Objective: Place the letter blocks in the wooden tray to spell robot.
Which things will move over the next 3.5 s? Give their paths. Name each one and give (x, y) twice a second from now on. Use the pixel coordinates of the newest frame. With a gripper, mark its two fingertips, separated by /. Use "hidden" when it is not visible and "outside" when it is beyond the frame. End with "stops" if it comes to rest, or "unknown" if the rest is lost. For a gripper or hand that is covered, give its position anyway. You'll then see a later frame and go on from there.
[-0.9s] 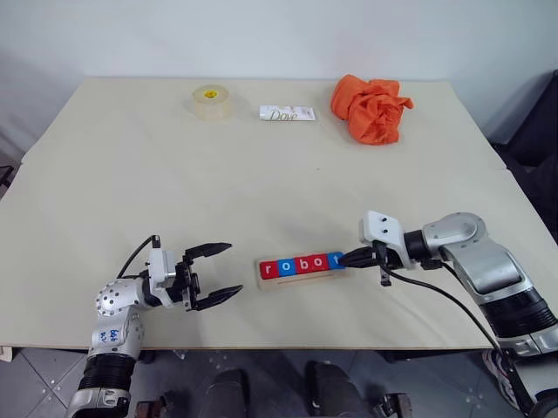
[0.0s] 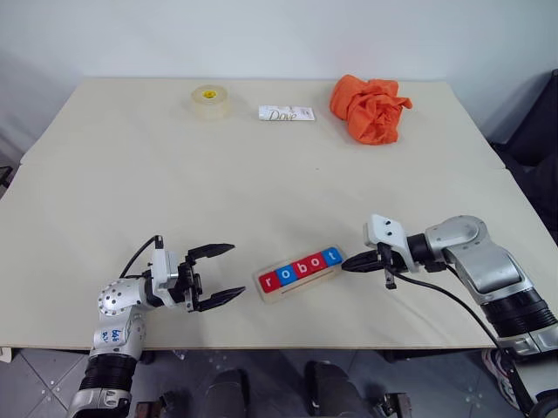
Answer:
red letter r block: (269, 281) (269, 281) (269, 281) (269, 281) (268, 277) (267, 272) stops
blue letter t block: (331, 256) (331, 256) (331, 256) (331, 256) (335, 260) (336, 267) stops
left gripper: (235, 246)/(246, 287) (235, 245)/(246, 287) (235, 245)/(246, 286) (236, 245)/(247, 286) (233, 246)/(244, 286) (233, 244)/(244, 285) (228, 238)/(240, 277) (211, 226)/(227, 262)
right gripper: (341, 266)/(342, 268) (340, 262)/(341, 264) (334, 259)/(335, 261) (319, 233)/(320, 236) (323, 242)/(323, 245) (327, 250)/(328, 252) (337, 250)/(338, 256) (373, 243)/(373, 267)

